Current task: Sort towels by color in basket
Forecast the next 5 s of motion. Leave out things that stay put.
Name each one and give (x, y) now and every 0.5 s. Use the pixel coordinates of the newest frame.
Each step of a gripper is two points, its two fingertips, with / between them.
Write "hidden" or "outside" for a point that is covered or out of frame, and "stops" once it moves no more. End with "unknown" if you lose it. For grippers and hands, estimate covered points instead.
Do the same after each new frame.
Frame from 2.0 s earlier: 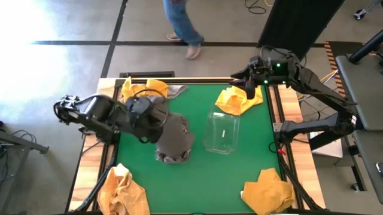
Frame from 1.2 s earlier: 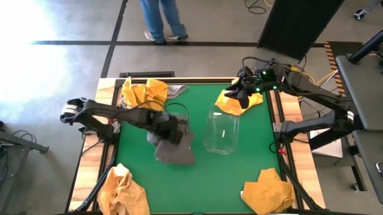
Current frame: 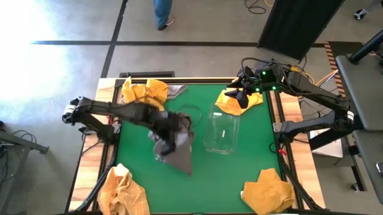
dark gray towel: (175, 142) (171, 135) (171, 135) (170, 135) (169, 138) (169, 140) (169, 140) (169, 142) (168, 139) stops
left gripper: (183, 131)/(178, 137) (177, 127)/(174, 131) (179, 123)/(176, 128) (176, 119)/(172, 122) (172, 125)/(168, 128) (171, 126)/(167, 128) (171, 124)/(167, 126) (174, 143)/(169, 146) (172, 141)/(168, 143) (177, 132)/(171, 137) (179, 119)/(176, 127)
right gripper: (226, 87)/(224, 94) (227, 88)/(226, 96) (228, 89)/(226, 96) (228, 89)/(226, 96) (229, 89)/(227, 97) (230, 88)/(227, 96) (230, 87)/(227, 94) (233, 90)/(229, 99) (230, 90)/(230, 99) (230, 92)/(233, 101) (232, 98)/(233, 101)

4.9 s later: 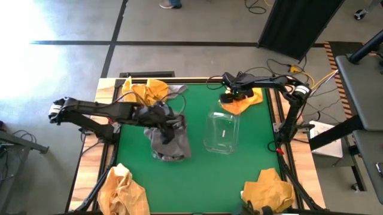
yellow towel: (241, 99) (229, 112) (220, 120) (226, 115) (223, 131) (221, 134) (221, 141) stops
yellow towel: (145, 94) (145, 94) (145, 94) (145, 94) (145, 94) (146, 95) (146, 95) (146, 96) (150, 88) (148, 86) (146, 85)
left gripper: (181, 121)/(178, 129) (171, 112)/(171, 121) (162, 107)/(165, 116) (152, 110)/(154, 120) (141, 97)/(140, 109) (143, 89)/(140, 102) (145, 89)/(142, 100) (144, 93)/(142, 98) (139, 81)/(138, 84) (125, 69)/(125, 73) (128, 63)/(128, 66)
right gripper: (232, 96)/(233, 99) (233, 105)/(232, 109) (232, 113)/(231, 116) (227, 116)/(227, 119) (220, 129)/(221, 132) (217, 132)/(219, 135) (214, 132)/(216, 141) (212, 128)/(213, 138) (202, 111)/(199, 123) (181, 97)/(175, 110) (164, 86)/(158, 97)

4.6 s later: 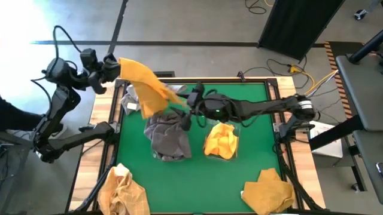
yellow towel: (147, 87) (146, 85) (144, 83) (161, 82) (213, 120) (225, 123) (225, 116) (223, 122) (222, 135) stops
left gripper: (122, 67)/(122, 70) (130, 62)/(130, 65) (137, 56)/(138, 59) (139, 68)/(139, 74) (132, 83)/(132, 90) (125, 86)/(124, 94) (119, 87)/(117, 95) (117, 86)/(115, 93) (120, 82)/(116, 91) (120, 83)/(116, 91) (123, 84)/(119, 92)
right gripper: (176, 94)/(170, 107) (161, 84)/(155, 95) (145, 74)/(140, 82) (171, 75)/(170, 79) (219, 101)/(219, 105) (229, 103)/(229, 107) (228, 98)/(228, 101) (223, 107)/(224, 110) (215, 126)/(216, 129) (220, 126)/(221, 130) (218, 126)/(220, 131)

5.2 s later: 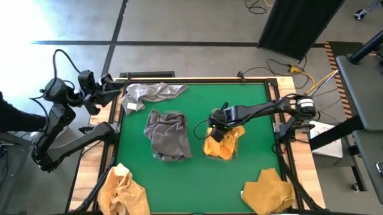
yellow towel: (268, 193) (268, 193) (268, 193) (268, 193) (268, 193) (268, 193) (269, 194) (259, 187) (232, 163) (215, 148) (217, 142)
left gripper: (125, 84)/(121, 92) (124, 94)/(121, 101) (122, 103)/(120, 110) (125, 106)/(123, 112) (128, 108)/(127, 114) (129, 108)/(128, 115) (123, 112)/(121, 119) (115, 114)/(113, 122) (115, 112)/(113, 120) (121, 105)/(117, 113) (127, 99)/(124, 106)
right gripper: (215, 128)/(217, 132) (214, 132)/(216, 136) (213, 136)/(215, 140) (214, 136)/(215, 141) (219, 138)/(219, 146) (248, 181)/(254, 188) (259, 194)/(265, 199) (257, 186)/(259, 189) (241, 158)/(242, 161) (225, 141)/(225, 145) (222, 138)/(223, 142)

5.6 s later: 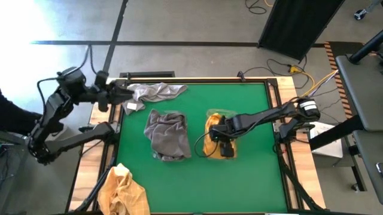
pale orange towel: (123, 193) (123, 193) (123, 193) (123, 193) (121, 194) (141, 183) (178, 162) (215, 142) (237, 132) (231, 122) (225, 125)
left gripper: (134, 91)/(133, 97) (136, 137)/(131, 145) (137, 183)/(130, 192) (133, 190)/(121, 195) (129, 193)/(121, 196) (146, 178)/(143, 181) (176, 153)/(174, 156) (206, 127)/(205, 131) (231, 112)/(230, 116) (233, 109)/(232, 113) (220, 110)/(216, 114)
right gripper: (220, 134)/(221, 137) (220, 130)/(221, 136) (221, 125)/(220, 134) (226, 121)/(224, 130) (228, 118)/(227, 127) (231, 117)/(230, 128) (234, 117)/(234, 130) (237, 117)/(238, 133) (245, 104)/(243, 122) (237, 113)/(236, 122) (229, 120)/(229, 126)

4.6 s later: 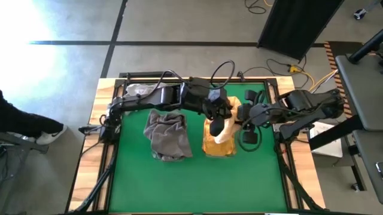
clear plastic basket: (220, 132) (220, 132) (220, 132) (222, 130) (225, 127) (226, 125) stops
yellow towel: (219, 134) (219, 134) (219, 134) (221, 132) (224, 128) (225, 127) stops
yellow towel: (219, 133) (219, 133) (219, 133) (221, 131) (224, 127) (225, 126) stops
pale orange towel: (228, 120) (225, 126) (221, 132) (223, 132) (227, 130) stops
left gripper: (232, 109)/(231, 113) (216, 110)/(212, 115) (201, 110)/(193, 116) (198, 111)/(190, 117) (190, 110)/(183, 117) (173, 109)/(167, 116) (171, 120)/(165, 127) (172, 131)/(165, 137) (169, 140)/(162, 143) (166, 141)/(161, 143) (169, 132)/(164, 135)
right gripper: (235, 115)/(235, 122) (228, 121)/(228, 126) (221, 127)/(222, 131) (222, 130)/(223, 133) (224, 131)/(225, 135) (224, 121)/(224, 126) (223, 130)/(224, 133) (220, 124)/(220, 129) (219, 122)/(219, 128) (221, 126)/(222, 131) (221, 124)/(222, 131)

